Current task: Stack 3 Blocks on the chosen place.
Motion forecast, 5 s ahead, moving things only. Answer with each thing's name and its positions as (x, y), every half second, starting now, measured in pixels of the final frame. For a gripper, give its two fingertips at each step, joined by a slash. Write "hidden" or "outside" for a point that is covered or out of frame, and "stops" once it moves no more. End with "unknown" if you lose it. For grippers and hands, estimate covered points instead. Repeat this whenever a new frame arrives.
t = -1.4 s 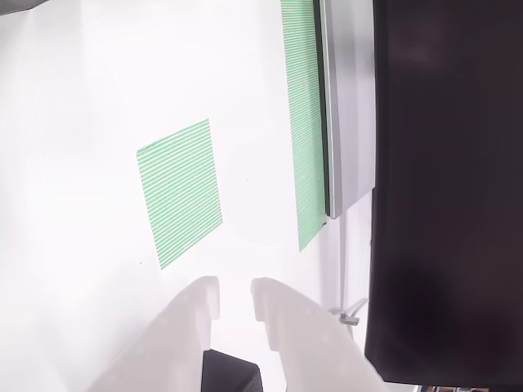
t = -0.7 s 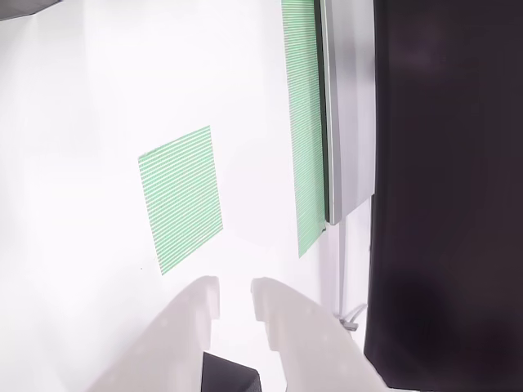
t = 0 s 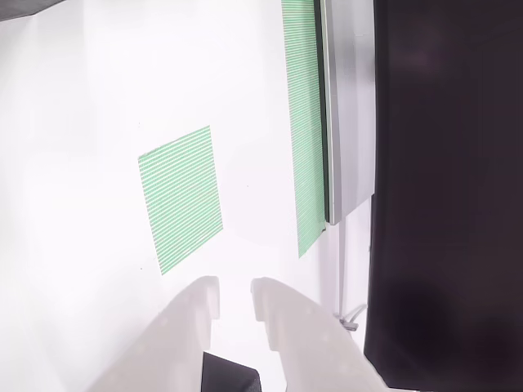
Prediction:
smooth black cube: hidden hidden hidden (365, 174) (359, 246) (327, 250) (319, 245) (317, 240) stops
black cube with seam: (16, 2) (155, 72) (294, 142) (375, 282) (357, 361) (335, 380) (329, 386) (326, 390) hidden (287, 42) hidden
speckled black cube: (223, 390) (137, 345) (51, 300) (0, 277) hidden hidden hidden hidden hidden (42, 339) (138, 349)
white gripper: (214, 278)/(256, 279) (214, 278)/(283, 276) (214, 278)/(310, 273) (214, 277)/(390, 271) (214, 277)/(472, 279) (214, 277)/(484, 282) (212, 277)/(463, 279) (210, 276)/(436, 275) (209, 275)/(430, 273) stops

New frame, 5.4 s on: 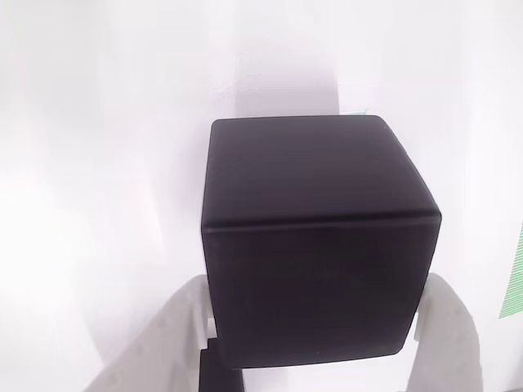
smooth black cube: (316, 239) (316, 239) (317, 239) (317, 239) (328, 233) (347, 312) hidden hidden hidden hidden hidden
black cube with seam: hidden hidden hidden hidden hidden hidden hidden (327, 230) (308, 271) (334, 297) (316, 283)
speckled black cube: (192, 390) (196, 390) (177, 390) (159, 390) (165, 389) (159, 390) hidden hidden hidden hidden hidden
white gripper: (209, 275)/(431, 274) (209, 275)/(431, 274) (209, 276)/(431, 274) (209, 276)/(431, 274) (214, 277)/(452, 276) (214, 277)/(459, 276) (214, 277)/(485, 281) (214, 277)/(505, 286) (213, 277)/(505, 286) (212, 277)/(474, 279) (209, 276)/(433, 274)

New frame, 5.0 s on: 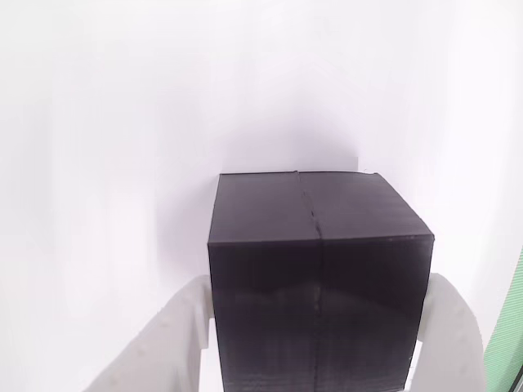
smooth black cube: hidden (261, 390) (216, 304) (228, 207) (260, 178) (284, 171) (291, 175) (288, 168) (277, 150) (352, 69) hidden
black cube with seam: (316, 283) (316, 282) (316, 282) (316, 282) (316, 282) (317, 283) (319, 277) (322, 257) (322, 231) (412, 112) hidden
speckled black cube: hidden hidden (53, 351) (103, 337) (138, 335) (156, 338) (160, 340) (156, 328) (141, 298) (223, 203) (372, 164)
white gripper: (209, 276)/(433, 274) (209, 276)/(433, 274) (209, 275)/(433, 273) (209, 276)/(433, 273) (209, 276)/(433, 274) (210, 276)/(433, 274) (212, 276)/(446, 275) (214, 277)/(465, 277) stops

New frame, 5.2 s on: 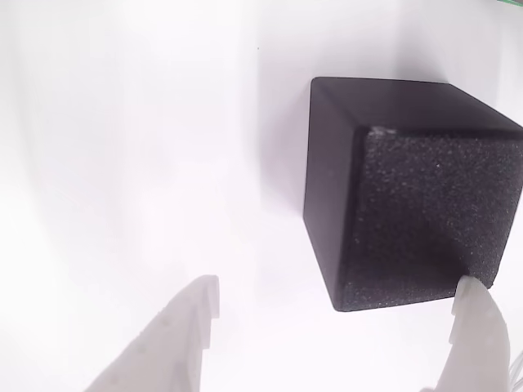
smooth black cube: hidden hidden (458, 0) (444, 0) hidden (143, 0) (175, 95) (193, 100) (195, 94) (198, 91) (204, 91)
black cube with seam: hidden (519, 2) (516, 20) (512, 27) (413, 10) (212, 12) (219, 149) (237, 157) (240, 149) (245, 146) (251, 146)
speckled black cube: (410, 190) (368, 178) (336, 231) (320, 237) stops
white gripper: (214, 277)/(465, 277) (214, 277)/(465, 277) (214, 277)/(465, 278) (210, 275)/(436, 274) (209, 275)/(430, 273) stops

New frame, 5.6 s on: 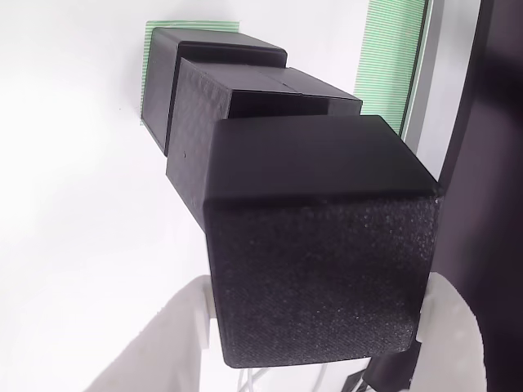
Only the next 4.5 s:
smooth black cube: (210, 91) (165, 75) (115, 68) (73, 107) (146, 161) (204, 177) (168, 175) stops
black cube with seam: (259, 147) (206, 121) (153, 105) (131, 139) (236, 196) (315, 203) (274, 198) (270, 203) stops
speckled black cube: (320, 238) (266, 182) (214, 140) (209, 167) (352, 221) (454, 221) (417, 212) (413, 216) stops
white gripper: (211, 276)/(433, 274) (213, 277)/(414, 272) (214, 277)/(370, 272) (214, 277)/(256, 278) stops

